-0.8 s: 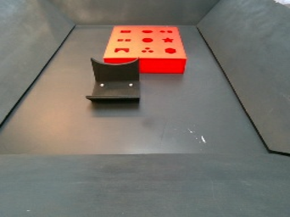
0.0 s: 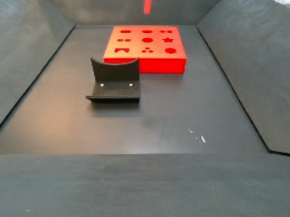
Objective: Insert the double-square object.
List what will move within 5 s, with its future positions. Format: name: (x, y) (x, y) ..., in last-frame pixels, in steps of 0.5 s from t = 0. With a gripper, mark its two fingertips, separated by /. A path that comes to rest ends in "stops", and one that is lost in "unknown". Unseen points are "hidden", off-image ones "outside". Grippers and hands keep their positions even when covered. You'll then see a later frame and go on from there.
red double-square peg: (148, 4) (141, 10) (138, 12) (136, 12) (132, 13) (124, 12) (117, 12) (119, 16) (121, 19) (125, 21) (121, 20)
robot gripper: outside (145, 4)/(136, 3) (142, 4)/(135, 3) (139, 6)/(133, 4) (135, 6)/(130, 4) (126, 6)/(123, 3) (118, 5)/(117, 3) (119, 12)/(120, 9) (121, 15)/(122, 12) (124, 16)/(125, 14) (120, 15)/(121, 13)

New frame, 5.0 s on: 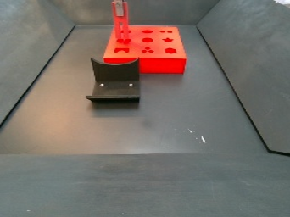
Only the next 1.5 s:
red double-square peg: (121, 20) (121, 21) (122, 22) (124, 34)
robot gripper: (120, 15)/(121, 13) (120, 16)/(122, 13) (121, 18)/(122, 15) (123, 31)/(124, 28)

